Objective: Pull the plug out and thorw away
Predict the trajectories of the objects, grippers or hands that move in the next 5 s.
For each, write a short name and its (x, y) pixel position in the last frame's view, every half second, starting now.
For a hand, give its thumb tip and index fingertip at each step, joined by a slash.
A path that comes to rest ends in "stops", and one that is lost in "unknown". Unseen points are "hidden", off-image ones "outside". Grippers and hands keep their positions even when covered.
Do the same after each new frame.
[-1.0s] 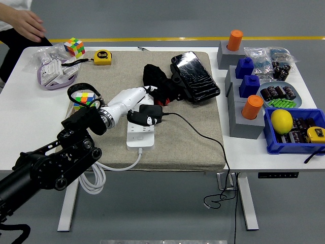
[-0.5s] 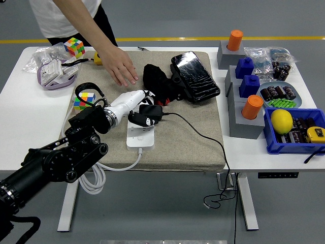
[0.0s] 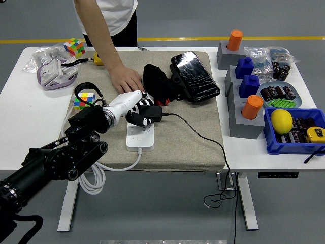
black power adapter plug: (150, 113) (169, 108) (181, 130) (180, 136) stops
white and black robot hand: (153, 121)/(152, 100) (170, 118)/(170, 95) (184, 137)/(185, 115) (179, 145)/(182, 116) (169, 152)/(174, 111) (147, 152)/(157, 135) (135, 150)/(145, 136) (132, 152)/(143, 138) (134, 151)/(144, 137) (137, 140)/(146, 124) (132, 116)/(136, 91)
human hand: (141, 81)/(144, 93) (142, 79)/(144, 91) (142, 79)/(145, 94) (142, 79)/(145, 94) (142, 79)/(145, 94) (142, 79)/(145, 94) (142, 79)/(145, 94) (142, 79)/(145, 94) (139, 74)/(141, 88) (119, 44)/(116, 54) (91, 6)/(86, 2)

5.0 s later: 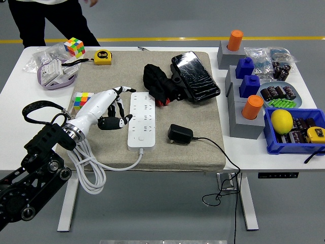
white and black robot hand: (132, 116)/(136, 91) (135, 116)/(126, 83) (136, 115)/(125, 80) (137, 115)/(126, 80) (135, 114)/(124, 78) (133, 116)/(123, 81) (132, 116)/(121, 82) (130, 113)/(120, 80) (130, 115)/(120, 82) (132, 115)/(122, 81) (133, 116)/(123, 83)

